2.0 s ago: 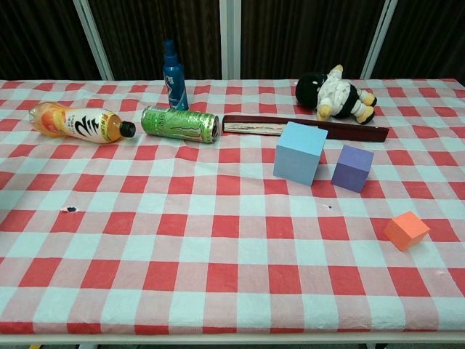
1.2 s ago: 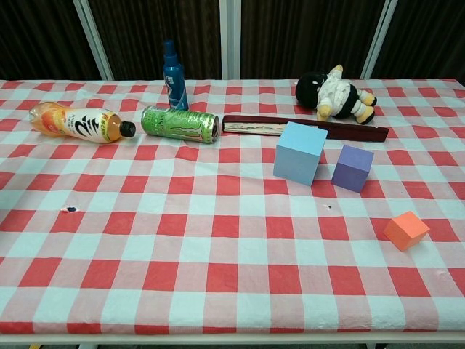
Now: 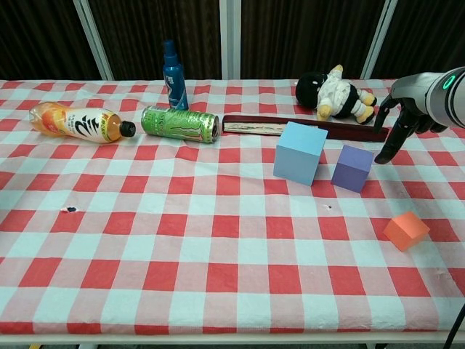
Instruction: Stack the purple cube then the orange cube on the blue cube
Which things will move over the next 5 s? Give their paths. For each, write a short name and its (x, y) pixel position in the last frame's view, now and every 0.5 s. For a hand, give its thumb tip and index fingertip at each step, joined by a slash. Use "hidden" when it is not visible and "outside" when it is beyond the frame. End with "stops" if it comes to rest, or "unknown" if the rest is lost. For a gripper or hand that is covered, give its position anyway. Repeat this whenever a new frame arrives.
purple cube: (352, 169) (352, 169) (353, 168) (354, 160) (353, 110) (323, 118) (318, 119) (311, 121) (308, 124) stops
five-fingered robot hand: (378, 161)/(376, 131) (364, 171)/(362, 142) (354, 173)/(353, 147) (355, 163)/(355, 140) (357, 112)/(357, 85) (323, 119)/(325, 94) (318, 121)/(320, 95) (310, 123)/(314, 97) (307, 125)/(311, 100) (307, 127)/(310, 102) (329, 127)/(326, 100)

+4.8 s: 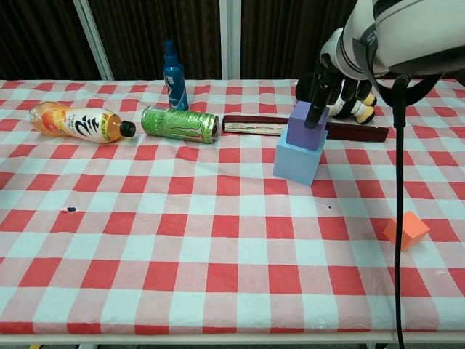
orange cube: (406, 231) (406, 231) (406, 231) (406, 231) (406, 231) (406, 231) (407, 231) (407, 211) (403, 132) (364, 71) (328, 72)
five-fingered robot hand: (309, 126)/(312, 101) (369, 130)/(354, 99) (428, 163)/(398, 130) (460, 217)/(423, 187) (452, 232)/(413, 203) (434, 237)/(396, 208) (424, 239)/(395, 215) (422, 221)/(400, 198) (417, 141)/(399, 116) (372, 78)/(363, 52) (331, 77)/(329, 53)

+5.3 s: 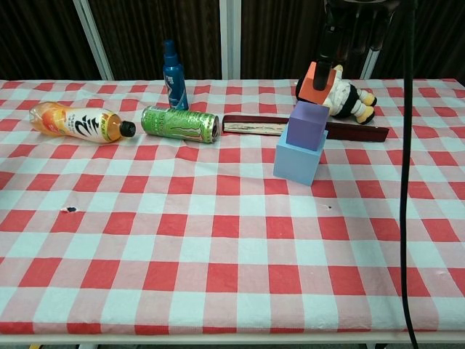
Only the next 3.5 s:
orange cube: (317, 83) (314, 88) (320, 94) (320, 100) (317, 102) stops
five-fingered robot hand: (318, 87)/(319, 64) (313, 91)/(316, 69) (320, 97)/(320, 75) (318, 103)/(320, 81) (316, 105)/(318, 83) (316, 102)/(317, 79) (321, 86)/(322, 62) (355, 27)/(354, 6)

